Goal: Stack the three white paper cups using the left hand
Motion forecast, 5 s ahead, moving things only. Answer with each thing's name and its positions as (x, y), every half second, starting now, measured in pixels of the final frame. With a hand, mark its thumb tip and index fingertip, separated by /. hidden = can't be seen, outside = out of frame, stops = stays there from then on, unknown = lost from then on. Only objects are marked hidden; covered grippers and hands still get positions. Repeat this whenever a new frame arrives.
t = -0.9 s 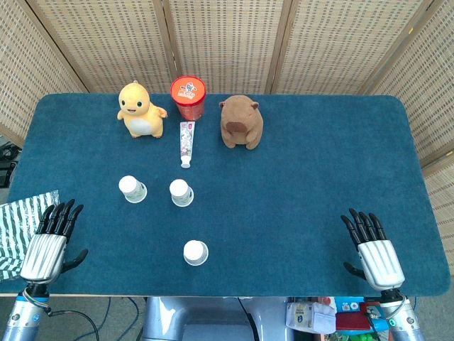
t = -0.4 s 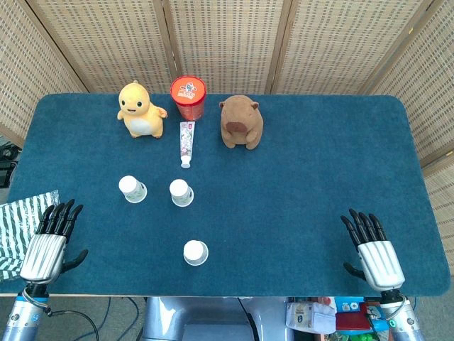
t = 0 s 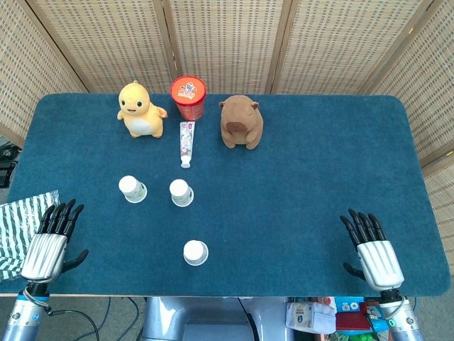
white paper cup: (195, 252) (195, 252) (195, 252) (195, 252) (195, 252) (195, 252) (195, 252) (195, 250) (185, 232) (173, 208) (172, 192)
left robot hand: (87, 251)/(83, 206) (92, 252)/(87, 207) (116, 255)/(124, 210) (139, 254)/(158, 214) (162, 255)/(185, 220) (177, 258)/(201, 225) (186, 260)/(206, 232) (186, 259)/(202, 234) (175, 242)/(189, 217) (164, 218)/(174, 192) (164, 205)/(172, 176)
right robot hand: (344, 264)/(340, 217) (344, 264)/(340, 217) (345, 263)/(343, 216) (346, 262)/(345, 215) (348, 261)/(348, 214) (349, 260)/(350, 213) stops

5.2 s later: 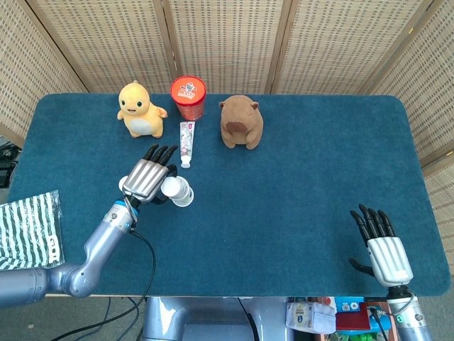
white paper cup: (133, 189) (133, 189) (133, 189) (133, 189) (133, 189) (131, 190) (132, 190) (147, 181) (165, 183) (174, 185) (179, 189)
left robot hand: (167, 200)/(175, 172) (164, 198)/(176, 163) (145, 197)/(157, 154) (105, 203)/(113, 167) (109, 201)/(115, 168) (117, 201)/(122, 170) (123, 200)/(128, 172) (136, 192)/(141, 163) (155, 193)/(161, 164) (161, 193)/(168, 161) (155, 199)/(163, 159)

